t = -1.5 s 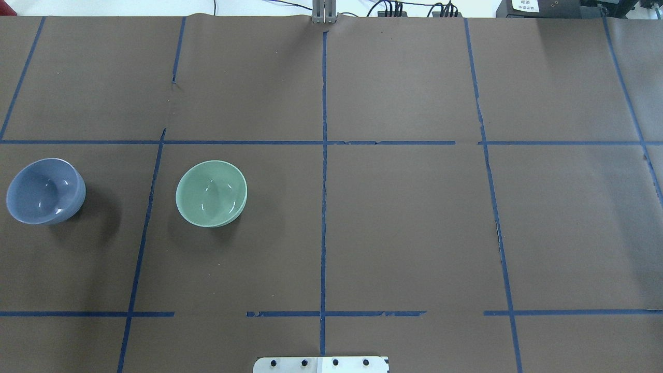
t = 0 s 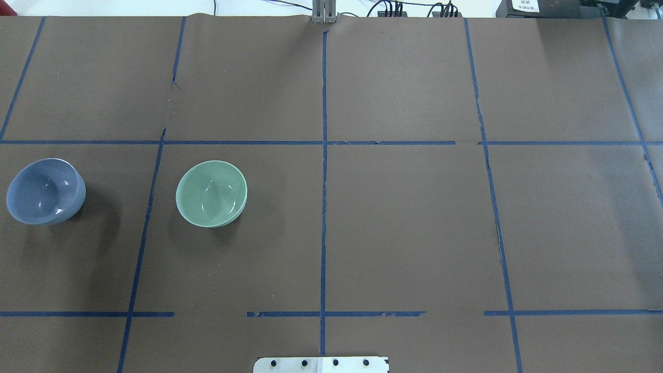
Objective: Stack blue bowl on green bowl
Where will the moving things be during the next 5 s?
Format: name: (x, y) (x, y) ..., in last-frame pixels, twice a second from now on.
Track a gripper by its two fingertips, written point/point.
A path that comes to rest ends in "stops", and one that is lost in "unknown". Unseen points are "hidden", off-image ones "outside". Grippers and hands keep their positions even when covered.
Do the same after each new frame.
blue bowl: (46, 192) (46, 192) (46, 192) (46, 192) (48, 190) (63, 181) (97, 160) (176, 164) (207, 179) (210, 183) (210, 190)
black robot gripper: outside outside (23, 190)/(0, 199) (22, 194)/(3, 201) (19, 191)/(11, 194) (32, 182)/(24, 185) (64, 166)/(56, 169) (144, 173)/(136, 177) (176, 187)/(169, 191) (180, 191)/(172, 195) (188, 187)/(160, 199)

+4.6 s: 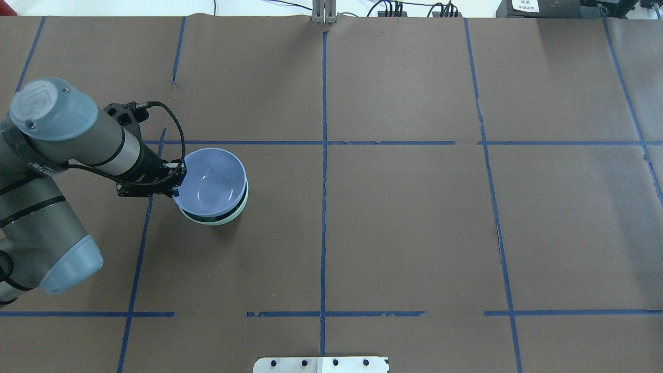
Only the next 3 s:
black robot gripper: (179, 192)/(172, 196) (188, 184)/(154, 197) (136, 163)/(92, 177) (39, 135)/(0, 148) outside outside outside

